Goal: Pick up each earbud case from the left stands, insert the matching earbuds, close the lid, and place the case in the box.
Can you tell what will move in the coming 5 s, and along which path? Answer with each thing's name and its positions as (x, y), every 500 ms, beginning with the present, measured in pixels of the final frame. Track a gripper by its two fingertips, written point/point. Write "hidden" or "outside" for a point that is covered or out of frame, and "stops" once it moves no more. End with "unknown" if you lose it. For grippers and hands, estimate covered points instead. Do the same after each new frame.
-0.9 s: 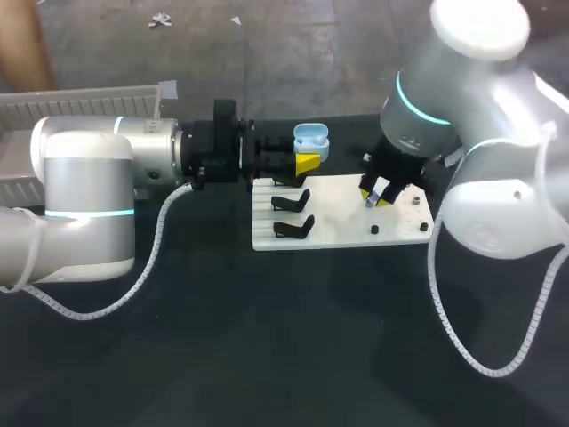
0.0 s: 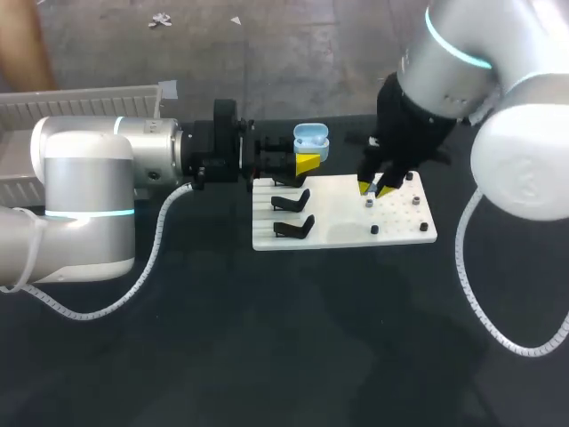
light blue earbud: (372, 189) (351, 157) (328, 134) (313, 128) (304, 130) (305, 131) (306, 134) (306, 138) stops
robot's right gripper: (367, 194)/(377, 196) (347, 160)/(357, 161) (323, 133)/(334, 133) (306, 127)/(316, 126) (298, 127)/(308, 126) (299, 128)/(310, 126) (302, 132)/(312, 130) (302, 135)/(312, 133) stops

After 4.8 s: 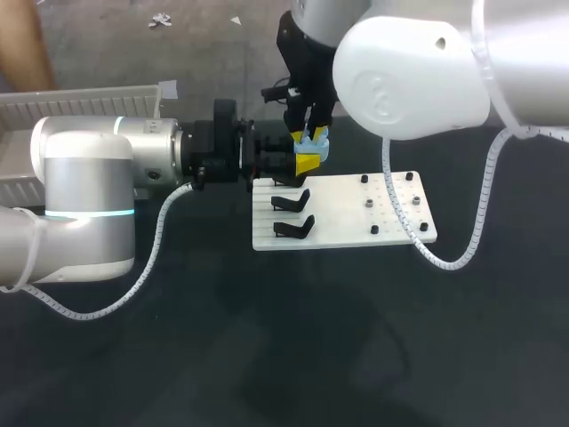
light blue earbud case: (311, 143) (311, 143) (311, 143) (311, 143) (311, 143) (311, 143) (311, 143) (311, 143) (311, 147) (245, 128) (178, 109)
robot's left gripper: (318, 148)/(319, 158) (318, 148)/(319, 158) (318, 148)/(319, 158) (318, 148)/(319, 158) (318, 148)/(319, 159) (318, 148)/(319, 158) (318, 148)/(319, 158) (318, 148)/(319, 158) (318, 148)/(319, 158) (293, 121)/(294, 131) (203, 81)/(207, 92)
robot's right gripper: (300, 138)/(310, 136) (301, 139)/(311, 137) (300, 138)/(310, 136) (301, 140)/(311, 138) (300, 141)/(310, 139) (297, 140)/(313, 136) (300, 104)/(319, 101) (305, 122)/(323, 120) (305, 126)/(325, 124) (320, 117)/(374, 123) (323, 146)/(381, 160)

